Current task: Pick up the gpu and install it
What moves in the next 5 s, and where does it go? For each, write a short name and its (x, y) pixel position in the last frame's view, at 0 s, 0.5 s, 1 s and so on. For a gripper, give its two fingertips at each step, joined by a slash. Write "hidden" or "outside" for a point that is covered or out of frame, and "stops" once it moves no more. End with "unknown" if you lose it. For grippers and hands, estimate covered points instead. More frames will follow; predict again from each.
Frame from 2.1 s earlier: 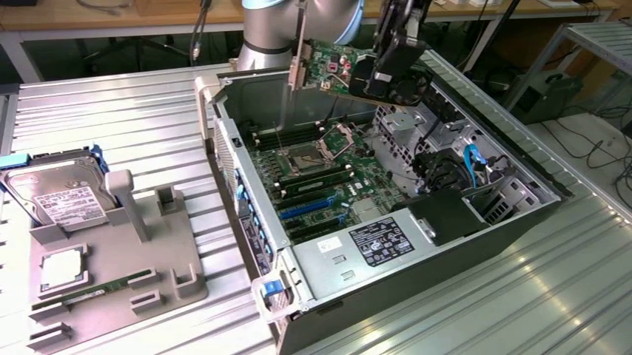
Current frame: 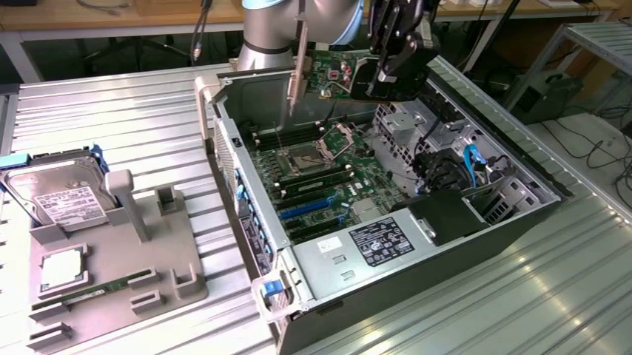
green graphics card with black cooler: (357, 75) (356, 76) (356, 77) (356, 78) (355, 80) (355, 82) (355, 84) (355, 88) (354, 93) (353, 97) (352, 101)
gripper: (371, 84)/(375, 93) (370, 84)/(375, 94) (370, 84)/(376, 94) (369, 85)/(376, 94) (369, 85)/(376, 94) (369, 87)/(376, 96) (369, 90)/(376, 99) (368, 95)/(375, 104) (367, 98)/(374, 107) stops

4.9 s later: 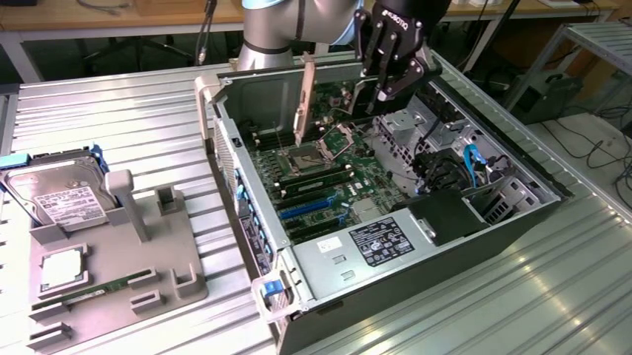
green graphics card with black cooler: (353, 100) (352, 105) (351, 111) (350, 116) (346, 128) (342, 143) (341, 145) (340, 147) (338, 149) (337, 152) (336, 155)
gripper: (365, 102)/(373, 111) (365, 103)/(373, 112) (364, 106)/(372, 115) (361, 114)/(369, 122) (356, 130)/(364, 138) (353, 140)/(360, 149) (352, 143)/(359, 152) (351, 146)/(358, 154) (350, 148)/(357, 157) stops

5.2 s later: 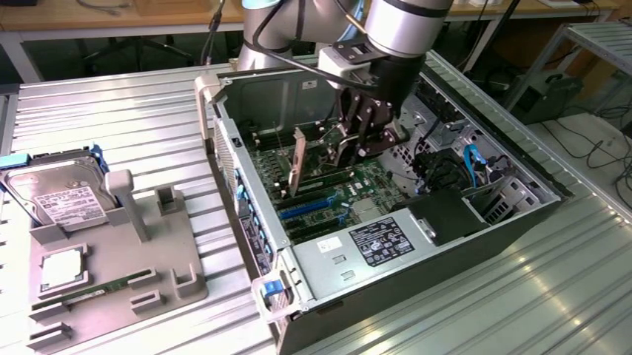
green graphics card with black cooler: (336, 156) (334, 158) (333, 161) (331, 163) (326, 165) (322, 168) (319, 170) (317, 172) stops
gripper: (348, 153)/(355, 162) (347, 156)/(354, 165) (346, 160)/(353, 168) (345, 162)/(351, 171) (341, 164)/(346, 172) (338, 168)/(343, 177) (334, 171)/(339, 180) stops

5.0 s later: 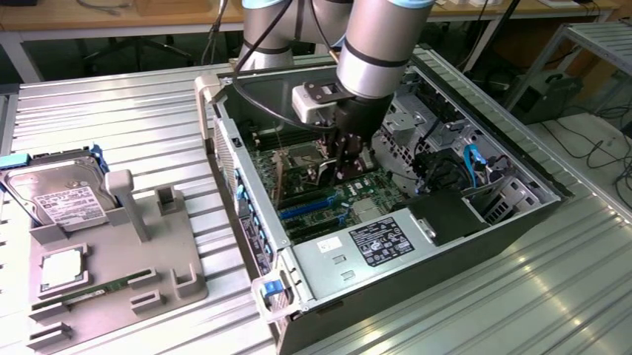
green graphics card with black cooler: (315, 174) (313, 175) (312, 177) (312, 179) (311, 182) (309, 185) (306, 189) (305, 192) stops
gripper: (331, 174)/(336, 183) (331, 174)/(336, 183) (328, 176)/(332, 184) (328, 179)/(333, 187) (327, 182)/(332, 191) (325, 184)/(330, 193) (319, 189)/(324, 197) (318, 191)/(322, 199) stops

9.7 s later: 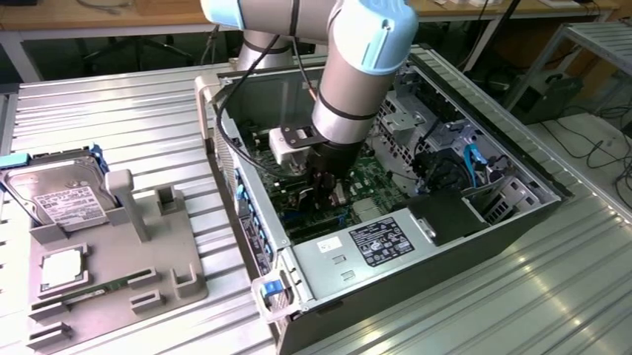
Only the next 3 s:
gripper: (310, 200)/(314, 209) (311, 193)/(317, 205) (314, 182)/(320, 195) (316, 174)/(322, 187) (318, 178)/(321, 183) stops

